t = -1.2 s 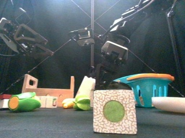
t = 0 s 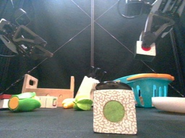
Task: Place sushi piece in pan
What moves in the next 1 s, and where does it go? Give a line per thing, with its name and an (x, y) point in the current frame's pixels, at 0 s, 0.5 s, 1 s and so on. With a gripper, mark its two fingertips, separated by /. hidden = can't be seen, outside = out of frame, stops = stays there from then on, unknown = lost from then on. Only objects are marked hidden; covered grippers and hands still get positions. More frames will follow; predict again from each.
sushi piece with red center: (145, 51) (162, 74) (169, 94)
right gripper: (145, 48)/(143, 49) (162, 71)/(158, 71) (168, 90)/(164, 90)

